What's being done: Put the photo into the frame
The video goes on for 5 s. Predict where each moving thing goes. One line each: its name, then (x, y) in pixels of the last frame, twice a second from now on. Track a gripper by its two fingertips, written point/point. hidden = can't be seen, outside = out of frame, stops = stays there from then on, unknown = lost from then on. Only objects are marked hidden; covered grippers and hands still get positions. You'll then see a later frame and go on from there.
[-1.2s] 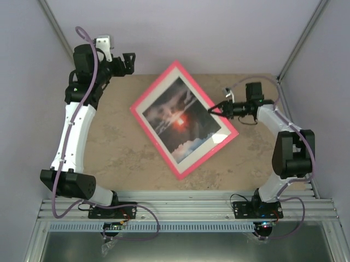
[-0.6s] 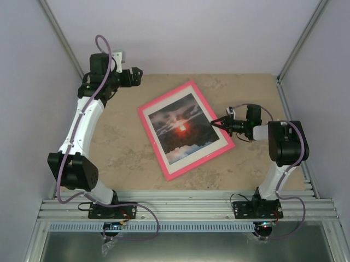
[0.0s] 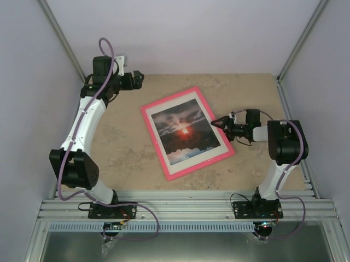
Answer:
pink picture frame with photo: (186, 132) (188, 131) (188, 130) (188, 130) (188, 130) (187, 125) (185, 125) (184, 126) (183, 127) (181, 126) (179, 124)
robot's left gripper: (124, 77)/(143, 76) (125, 79)/(144, 78) (127, 81)/(146, 80) (142, 81)/(156, 81) (152, 91)/(165, 93) (152, 101)/(161, 102) (140, 138)/(146, 143) (141, 108)/(150, 115) (148, 99)/(158, 102) (147, 117)/(155, 122) (144, 142)/(151, 149)
robot's right gripper: (212, 123)/(215, 133) (212, 120)/(220, 129) (219, 109)/(234, 102) (223, 163)/(223, 150) (226, 181)/(224, 169) (220, 157)/(224, 149) (216, 123)/(224, 119) (218, 123)/(223, 112) (218, 174)/(216, 161) (212, 155)/(214, 144) (208, 140)/(212, 131)

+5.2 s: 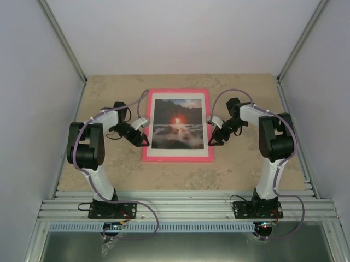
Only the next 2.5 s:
robot's left gripper: (141, 139)/(149, 145) (143, 122)/(150, 125) (147, 127)/(154, 130) (148, 131)/(154, 134) (141, 119)/(154, 124) (100, 84)/(119, 86)
robot's right gripper: (209, 145)/(212, 136) (206, 129)/(211, 124) (208, 137)/(213, 132) (209, 133)/(215, 129) (217, 118)/(225, 113) (240, 103)/(251, 94)

